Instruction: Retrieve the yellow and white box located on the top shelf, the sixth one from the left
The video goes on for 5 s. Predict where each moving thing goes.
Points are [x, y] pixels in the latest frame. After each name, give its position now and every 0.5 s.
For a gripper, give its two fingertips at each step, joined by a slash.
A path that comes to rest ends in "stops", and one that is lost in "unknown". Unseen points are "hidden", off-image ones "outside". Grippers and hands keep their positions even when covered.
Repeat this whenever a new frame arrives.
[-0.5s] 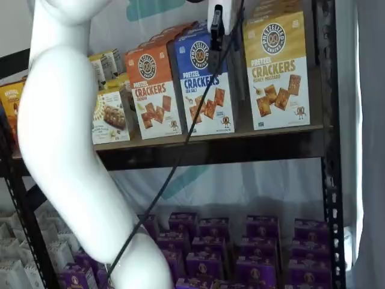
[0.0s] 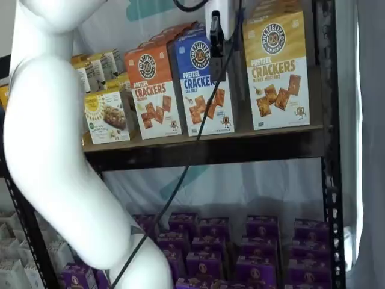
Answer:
gripper: [219, 79]/[226, 64] [230, 66]/[236, 47] [227, 42]/[235, 18] [243, 35]/[248, 6] [257, 36]/[260, 9] [263, 42]/[265, 19] [265, 42]/[267, 25] [264, 46]/[266, 30] [264, 46]/[266, 32] [265, 45]/[266, 32] [266, 43]/[267, 30]

